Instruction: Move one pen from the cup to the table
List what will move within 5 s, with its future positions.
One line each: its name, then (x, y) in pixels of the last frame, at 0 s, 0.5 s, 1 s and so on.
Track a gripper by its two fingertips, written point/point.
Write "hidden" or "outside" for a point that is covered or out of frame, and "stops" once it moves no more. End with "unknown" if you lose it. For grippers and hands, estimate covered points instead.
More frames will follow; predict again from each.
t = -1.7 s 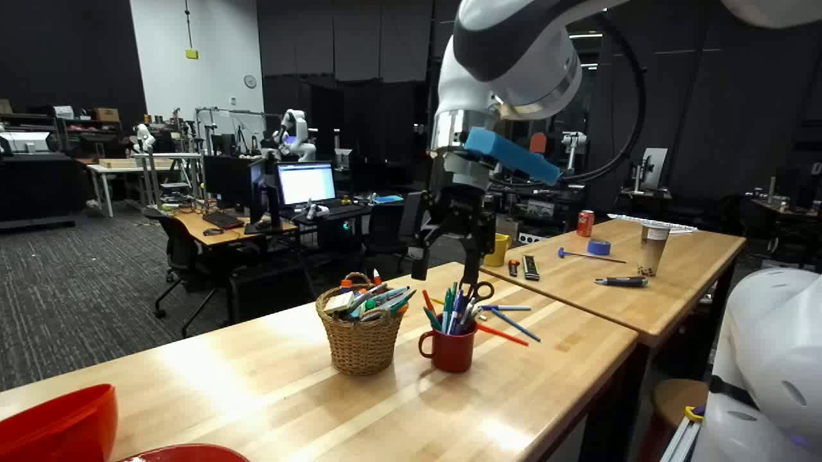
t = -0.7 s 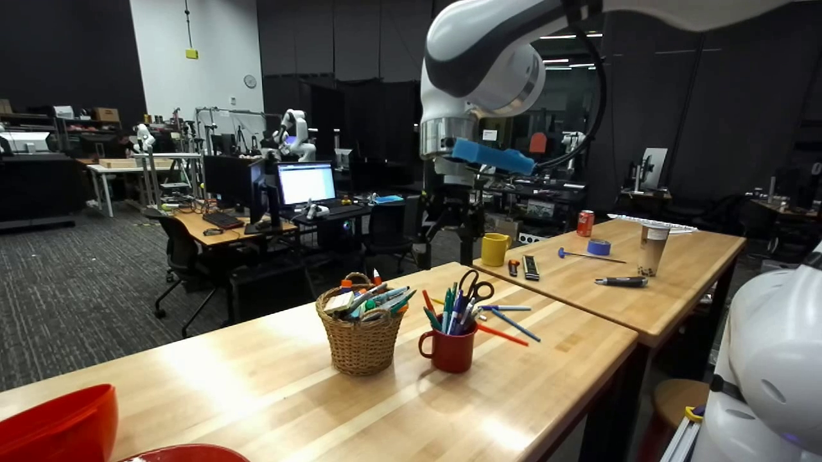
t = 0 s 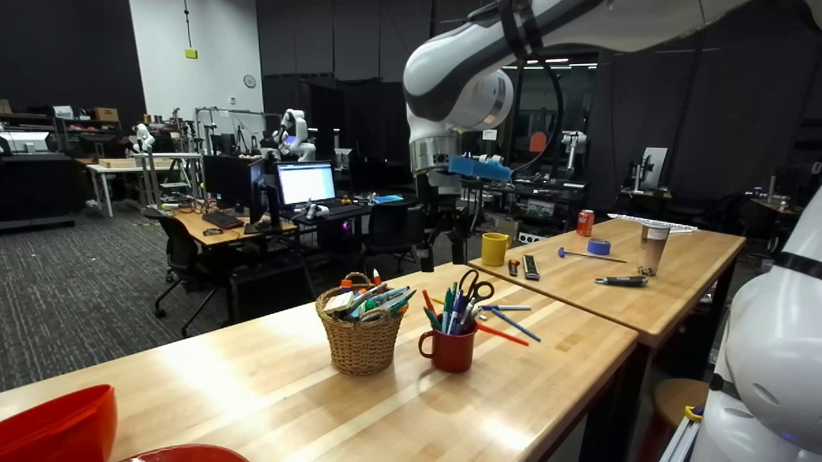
gripper: (458, 266)/(430, 274) (457, 268)/(429, 276) (454, 275)/(429, 286) (448, 280)/(425, 290) (444, 280)/(424, 290) (445, 278)/(431, 286) (450, 284)/(440, 291) (451, 291)/(441, 299) (444, 294)/(435, 302) (442, 299)/(433, 307) (439, 300)/(431, 308)

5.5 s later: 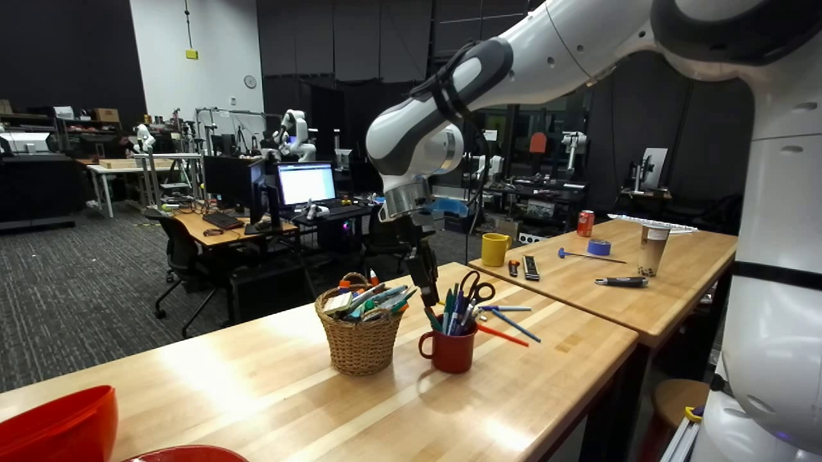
pen with red cap: (438, 325) (438, 327) (438, 327) (438, 327) (438, 328) (437, 325) (436, 302) (436, 267) (440, 254) (446, 244) (452, 234)
gripper: (435, 303)/(432, 306) (433, 304)/(433, 305) (434, 302)/(429, 307) (431, 299)/(422, 307) (431, 305)/(428, 308) (430, 304)/(429, 305) (428, 282)/(427, 283) (431, 229)/(430, 230) (433, 226)/(431, 227) (439, 204)/(438, 205) (454, 194)/(452, 195)

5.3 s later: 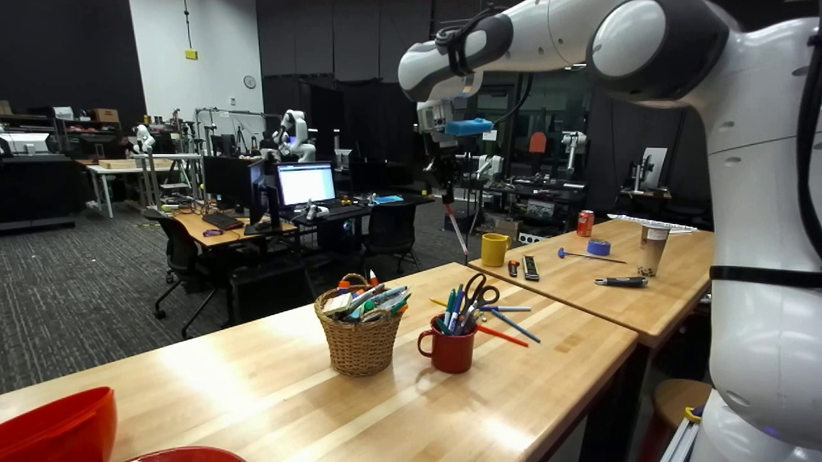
pen with red cap: (456, 227) (449, 234) (450, 234) (456, 236) (467, 243) (471, 254) (471, 270) (471, 276) (465, 291) stops
gripper: (451, 203)/(449, 204) (444, 210)/(442, 211) (443, 210)/(441, 211) (448, 218)/(446, 220) (462, 228)/(460, 230) (466, 237)/(464, 238) (466, 255)/(464, 257) (463, 261)/(461, 263) (463, 258)/(455, 264) (459, 235)/(442, 243) (474, 203)/(456, 203)

